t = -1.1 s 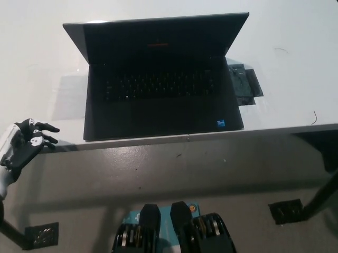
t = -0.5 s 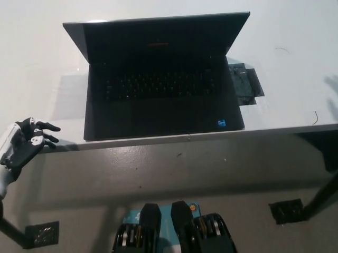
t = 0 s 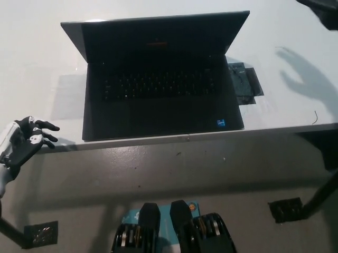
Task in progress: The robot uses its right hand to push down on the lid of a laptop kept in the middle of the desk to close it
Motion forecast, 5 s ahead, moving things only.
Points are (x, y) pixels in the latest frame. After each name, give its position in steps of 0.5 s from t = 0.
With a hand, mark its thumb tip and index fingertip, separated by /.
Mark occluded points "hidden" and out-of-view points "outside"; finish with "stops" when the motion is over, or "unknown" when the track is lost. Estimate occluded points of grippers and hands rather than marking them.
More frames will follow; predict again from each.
grey laptop: (159, 76) (159, 76) (159, 76) (159, 77) (160, 84) (160, 96) stops
left robot hand: (37, 130)/(59, 129) (38, 129)/(60, 128) (39, 127)/(60, 126) (38, 125)/(60, 123) (38, 122)/(59, 121) (36, 116)/(57, 117) (34, 110)/(55, 110) stops
right robot hand: outside outside outside (176, 5)/(180, 0) (190, 21)/(190, 4) (206, 67)/(206, 39) (204, 111)/(207, 86) (205, 111)/(210, 85) (225, 93)/(230, 69) (301, 120)/(310, 92) outside

